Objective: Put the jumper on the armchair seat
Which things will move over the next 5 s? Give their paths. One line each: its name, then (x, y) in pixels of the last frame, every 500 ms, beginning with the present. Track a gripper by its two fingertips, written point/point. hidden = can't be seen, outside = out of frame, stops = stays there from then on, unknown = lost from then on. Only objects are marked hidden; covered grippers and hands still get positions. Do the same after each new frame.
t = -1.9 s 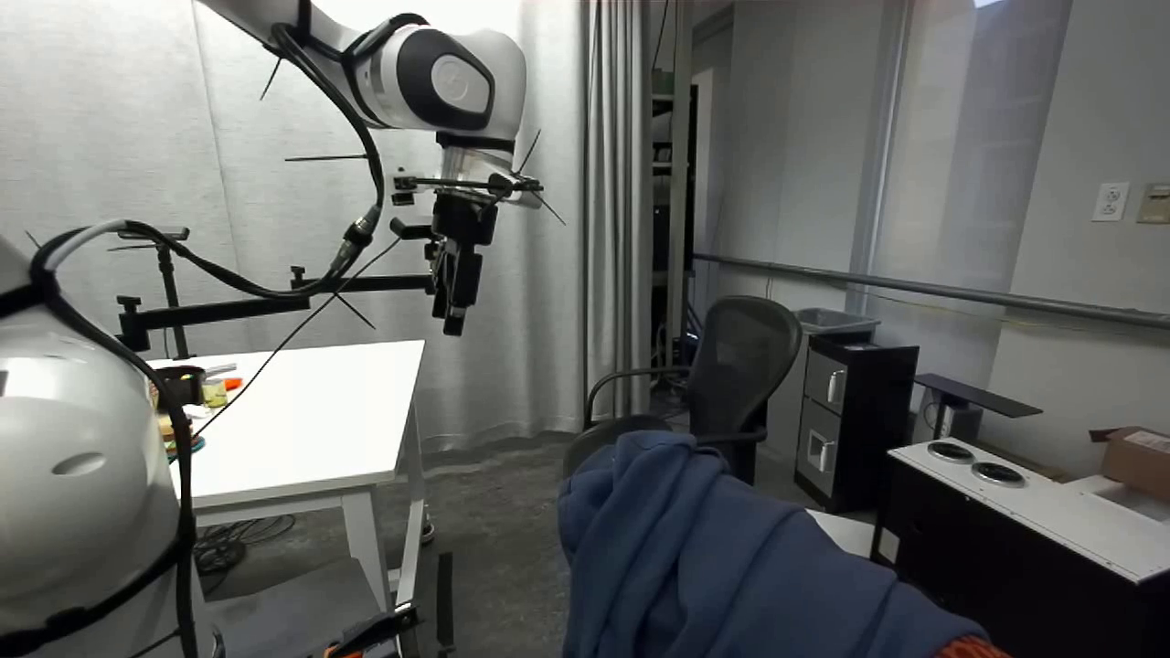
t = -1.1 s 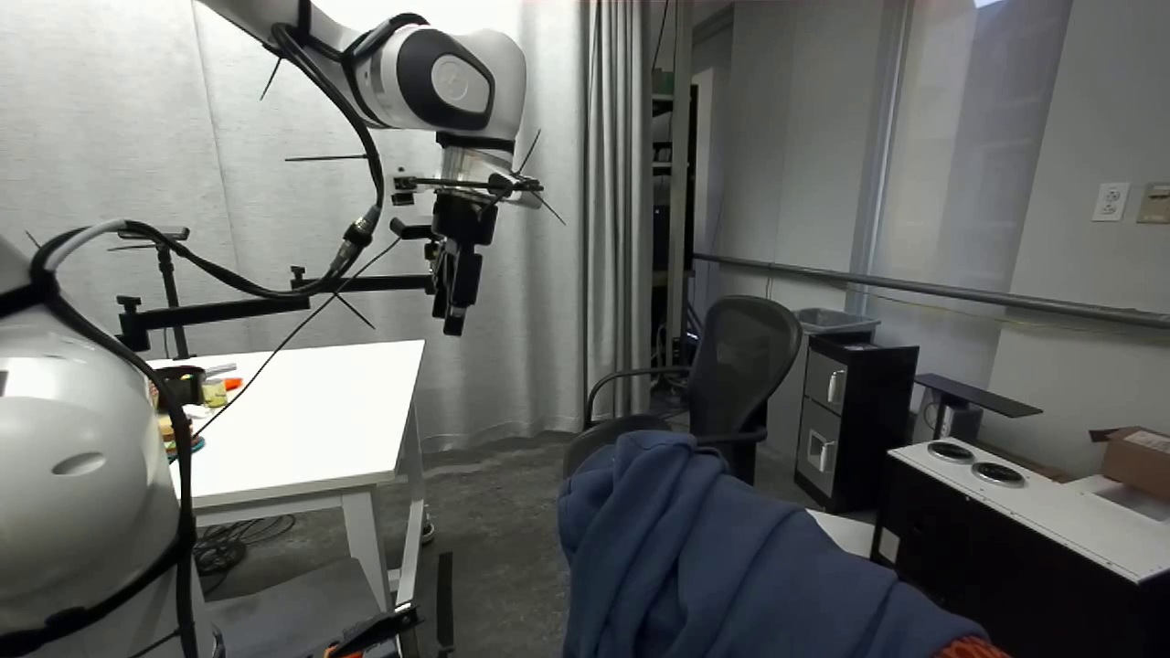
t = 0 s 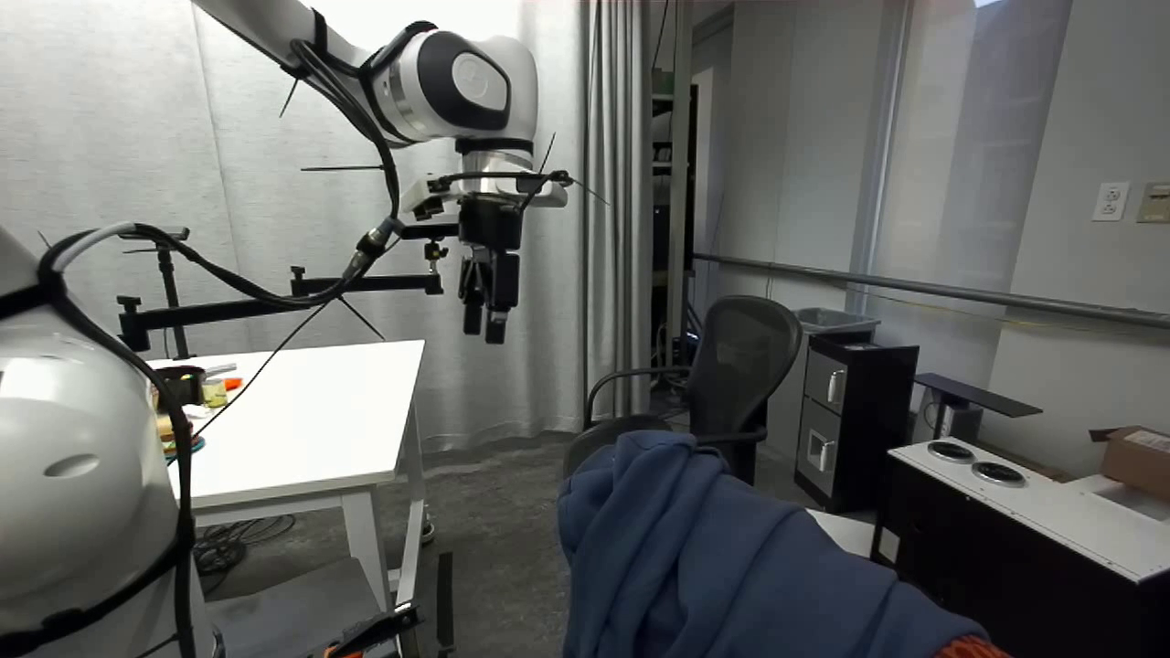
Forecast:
blue jumper: (717, 567) (717, 567) (717, 567) (717, 567) (717, 567) (717, 567) (717, 567) (717, 567) (717, 567) (716, 557) (714, 540)
gripper: (497, 342)/(475, 334) (563, 323)/(531, 321) (627, 316)/(589, 313) (673, 339)/(633, 330) (686, 378)/(645, 365) (684, 399)/(640, 386) (666, 442)/(621, 423) (676, 455)/(626, 434) (703, 473)/(649, 450) (699, 470)/(670, 459) (698, 395)/(691, 394)

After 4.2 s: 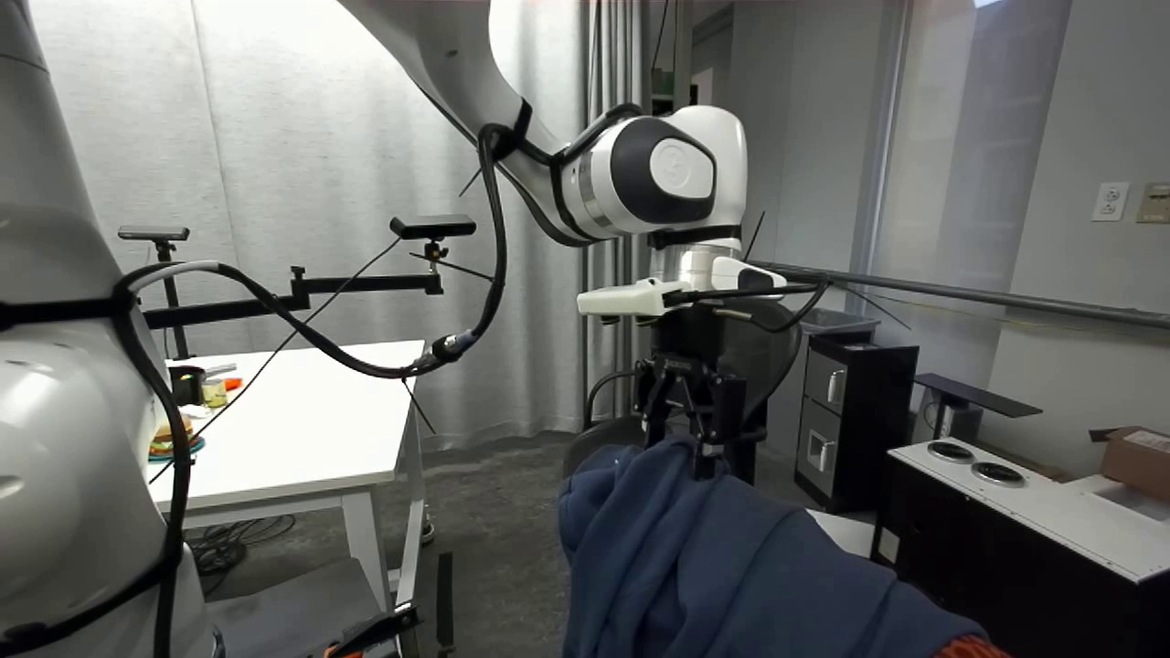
blue jumper: (717, 567) (715, 550) (713, 534) (715, 481) (735, 406) (749, 383) (757, 403) (759, 425) (742, 463) (722, 505) (701, 546)
gripper: (705, 477)/(658, 457) (695, 455)/(678, 448) (704, 331)/(698, 330) (743, 209)/(736, 210) (787, 97)/(780, 99) (779, 48)/(772, 51) (827, 122)/(820, 123) (831, 171)/(824, 172) (797, 240)/(790, 240) (776, 270)/(738, 266) (740, 279)/(685, 272)

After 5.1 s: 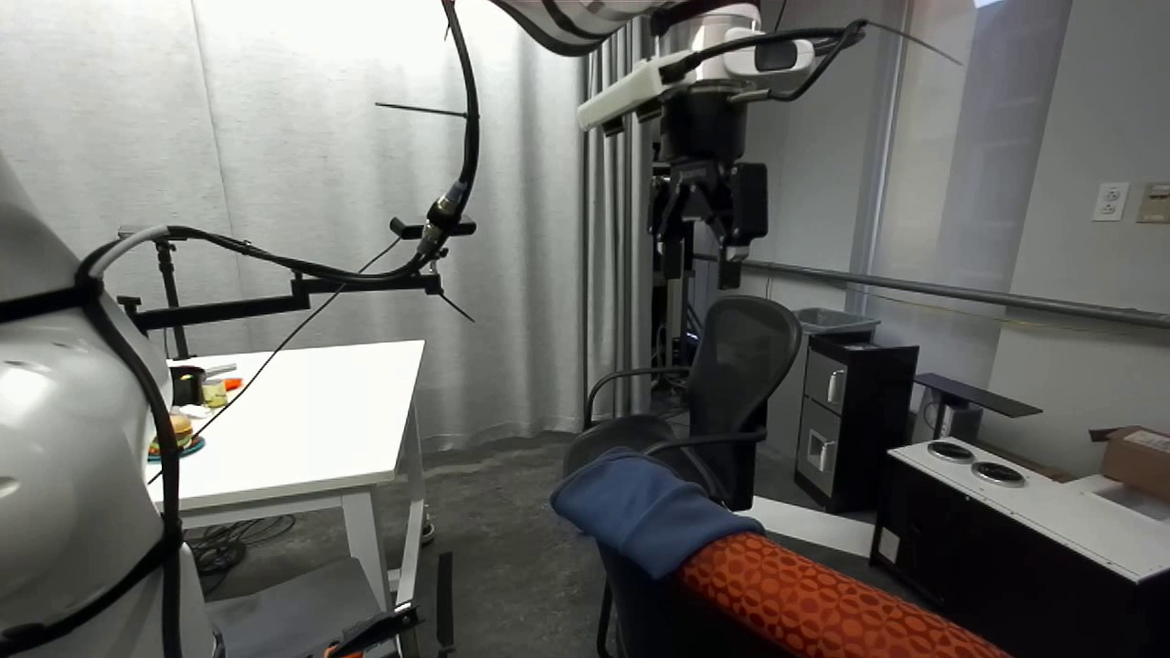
blue jumper: (698, 552) (698, 552) (698, 552) (698, 552) (698, 552) (698, 552) (702, 546) (732, 516) (785, 487) (800, 503) (804, 510)
gripper: (731, 287)/(677, 279) (690, 368)/(640, 351) (688, 423)/(639, 397) (683, 475)/(634, 441) (697, 500)/(644, 463) (712, 523)/(664, 490) (706, 505)/(690, 496) (763, 421)/(760, 420) (822, 340)/(819, 340) (843, 372)/(840, 371) (842, 383)/(831, 380)

